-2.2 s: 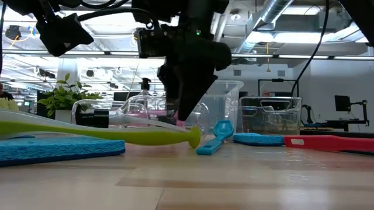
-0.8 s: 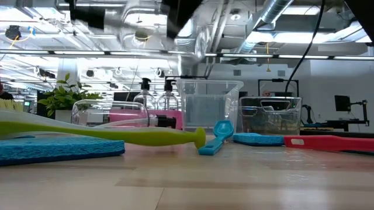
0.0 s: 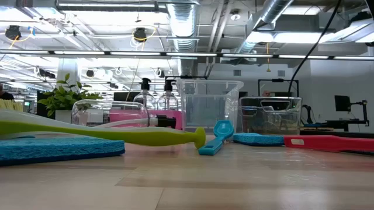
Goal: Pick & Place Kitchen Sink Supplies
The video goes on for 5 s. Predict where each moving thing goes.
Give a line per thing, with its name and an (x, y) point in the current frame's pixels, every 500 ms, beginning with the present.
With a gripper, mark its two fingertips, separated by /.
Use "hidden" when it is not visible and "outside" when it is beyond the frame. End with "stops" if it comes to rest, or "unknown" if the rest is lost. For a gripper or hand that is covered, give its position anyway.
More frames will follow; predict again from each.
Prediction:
clear pump bottle: hidden hidden hidden hidden hidden hidden hidden hidden (112, 7) (106, 65) (115, 110)

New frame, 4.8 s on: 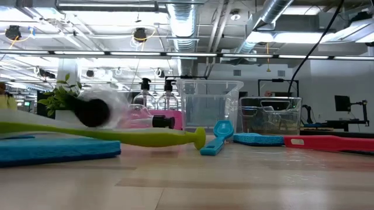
clear pump bottle: (100, 108) (137, 113) (146, 115) (147, 115) (147, 115) (147, 115) (147, 115) (144, 115) (137, 117) (133, 115) (146, 84)
left gripper: outside outside outside (63, 16)/(93, 28) (86, 48)/(116, 53) (104, 90)/(136, 82) (117, 116)/(149, 102) (122, 128)/(153, 116) (119, 132)/(150, 128) (113, 133)/(145, 127) (135, 82)/(157, 74)
right gripper: outside outside outside outside (329, 24)/(349, 37) (333, 37)/(354, 47) (336, 43)/(357, 51) (336, 44)/(357, 51) stops

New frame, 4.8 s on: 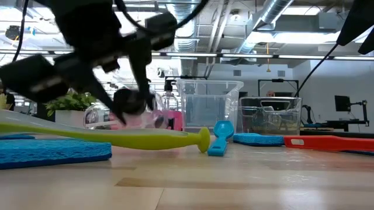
clear pump bottle: (139, 111) (155, 44) (162, 5) (152, 0) (158, 6) (154, 38) (154, 39) (154, 40) (153, 44) (159, 58) (164, 74)
clear pump bottle: (126, 120) (122, 120) (115, 119) (109, 118) (105, 118) (107, 118) (112, 119) (117, 119) (121, 120) (120, 120) (115, 119)
left gripper: (125, 124)/(153, 110) (151, 20)/(164, 19) outside outside outside (157, 16)/(164, 10) (157, 18)/(164, 12) (157, 19)/(163, 14) (156, 25)/(163, 20) (162, 40)/(169, 36) (168, 56)/(174, 53)
right gripper: (338, 45)/(359, 53) (338, 44)/(359, 52) (334, 40)/(355, 53) (328, 36)/(349, 51) (311, 46)/(333, 55) (306, 47)/(328, 50) outside outside outside (304, 1)/(307, 0) (307, 4)/(310, 2)

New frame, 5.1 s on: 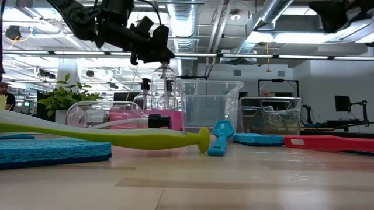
clear pump bottle: (164, 77) (166, 81) (166, 85) (167, 88) (167, 89) (167, 93) (167, 93) (166, 95) (166, 96) stops
left gripper: (168, 59)/(174, 56) (171, 64)/(176, 59) (170, 68)/(176, 65) (171, 71)/(178, 67) (171, 72)/(178, 69) (171, 76)/(177, 72) (171, 76)/(177, 72) (171, 77)/(178, 73) (171, 79)/(177, 75) (171, 82)/(177, 77) (170, 84)/(176, 81)

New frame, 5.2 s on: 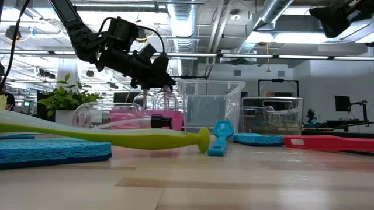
clear pump bottle: (119, 120) (115, 119) (114, 119) (117, 119) (120, 120) (119, 120) (116, 119) (112, 119) (106, 119) (91, 119) (80, 119)
left gripper: (169, 85)/(176, 82) (165, 87)/(176, 84) (159, 85)/(172, 83) (155, 82)/(166, 79) (158, 74)/(165, 69) (164, 89)/(167, 80) (162, 102)/(166, 96) (159, 113)/(164, 106) (152, 129)/(160, 119) (130, 135)/(141, 130) (105, 131)/(119, 128)
right gripper: (309, 11)/(312, 9) (309, 12)/(312, 10) (309, 13)/(313, 10) (309, 13)/(313, 10) (309, 14)/(313, 11) (310, 15)/(313, 12) (310, 15)/(314, 13) (310, 16)/(314, 14) (310, 16)/(314, 14) (311, 17)/(315, 15) (312, 21)/(315, 18)

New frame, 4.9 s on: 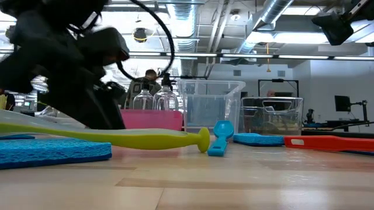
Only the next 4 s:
clear pump bottle: (81, 119) (76, 119) (71, 119) (68, 119) (68, 118) (73, 109) (86, 88) (100, 67) (113, 41)
left gripper: (112, 136)/(126, 133) (77, 111)/(89, 106) (42, 85)/(52, 80) (24, 92)/(36, 87) (8, 120)/(21, 115) (6, 122)/(20, 115) (16, 110)/(34, 99) (26, 98)/(48, 83) (58, 84)/(67, 76)
right gripper: (311, 20)/(315, 17) (312, 23)/(316, 20) (313, 25)/(316, 22) (314, 26)/(318, 23) (316, 26)/(319, 23) (316, 24)/(320, 21) (317, 19)/(321, 17) (319, 15)/(322, 12) (320, 7)/(324, 4)

